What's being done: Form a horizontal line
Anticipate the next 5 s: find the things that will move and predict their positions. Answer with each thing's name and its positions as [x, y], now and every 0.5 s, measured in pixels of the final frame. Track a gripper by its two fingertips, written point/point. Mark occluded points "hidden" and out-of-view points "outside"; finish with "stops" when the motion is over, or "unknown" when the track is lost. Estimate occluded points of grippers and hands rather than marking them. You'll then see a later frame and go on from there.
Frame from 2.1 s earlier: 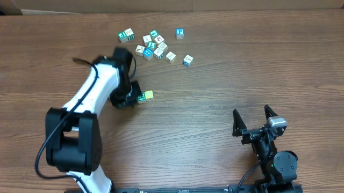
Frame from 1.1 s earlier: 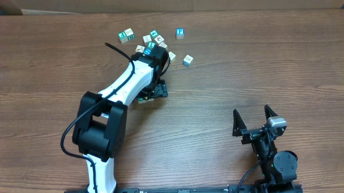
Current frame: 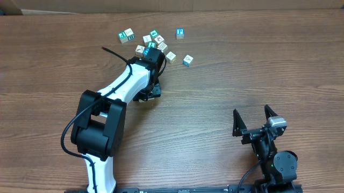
robot's left gripper: [139, 97]/[152, 95] [139, 95]/[153, 94] [138, 96]/[157, 96] [135, 81]/[157, 78] [135, 87]/[135, 86] [138, 104]/[138, 104] [138, 104]/[138, 104] [144, 108]/[145, 108] [144, 105]/[144, 105] stops

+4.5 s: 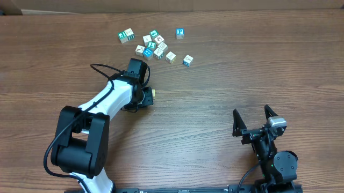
robot's left gripper: [144, 104]/[145, 104] [144, 103]/[144, 103] [143, 109]/[143, 109] [119, 54]/[120, 54] [77, 61]/[103, 50] stops

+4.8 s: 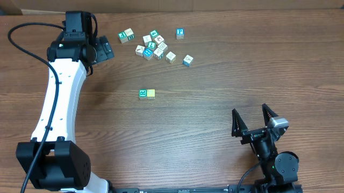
white block with blue side: [188, 61] [188, 61] [188, 61] [188, 61] [188, 61] [188, 61] [188, 61] hidden hidden [191, 70] [188, 77]
robot's right gripper: [235, 110]/[262, 105] [246, 107]/[273, 102] [249, 80]/[277, 77] [235, 30]/[264, 36] [223, 32]/[243, 38] [202, 44]/[217, 47] [182, 53]/[201, 54] [183, 55]/[199, 59] [188, 60]/[195, 62] [192, 68]/[197, 69] [184, 80]/[190, 81]

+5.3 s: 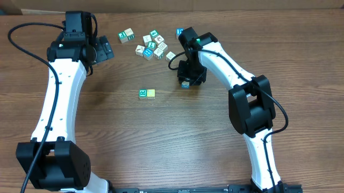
robot's right gripper: [182, 82]/[189, 84] [176, 79]/[197, 83] [177, 66]/[202, 70] [177, 66]/[202, 70] [177, 66]/[202, 70] [177, 66]/[202, 70] [177, 66]/[202, 70] [177, 65]/[201, 69] [177, 66]/[197, 70] [175, 74]/[192, 76] [178, 81]/[193, 82]

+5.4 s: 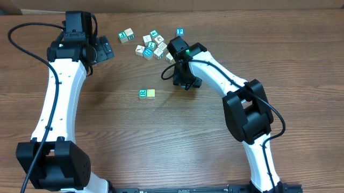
white block with blue side: [185, 83] [185, 83] [185, 83] [184, 82] [176, 86] [166, 93] [166, 94] stops
robot's right gripper: [180, 83]/[192, 84] [183, 82]/[193, 83] [183, 82]/[191, 82] [184, 83]/[188, 83] [175, 84]/[180, 84] [165, 92]/[169, 92] [166, 95]/[170, 95] [162, 96]/[173, 96] [160, 88]/[174, 88] [178, 85]/[182, 85] [179, 93]/[179, 93]

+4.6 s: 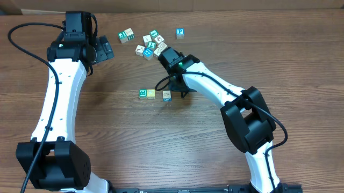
robot's right gripper: [184, 87]/[184, 87] [178, 94]/[178, 94] [172, 94]/[172, 94] [173, 96]/[173, 96] [173, 96]/[173, 96] [176, 95]/[176, 95] [177, 95]/[177, 95] [179, 96]/[179, 96] stops

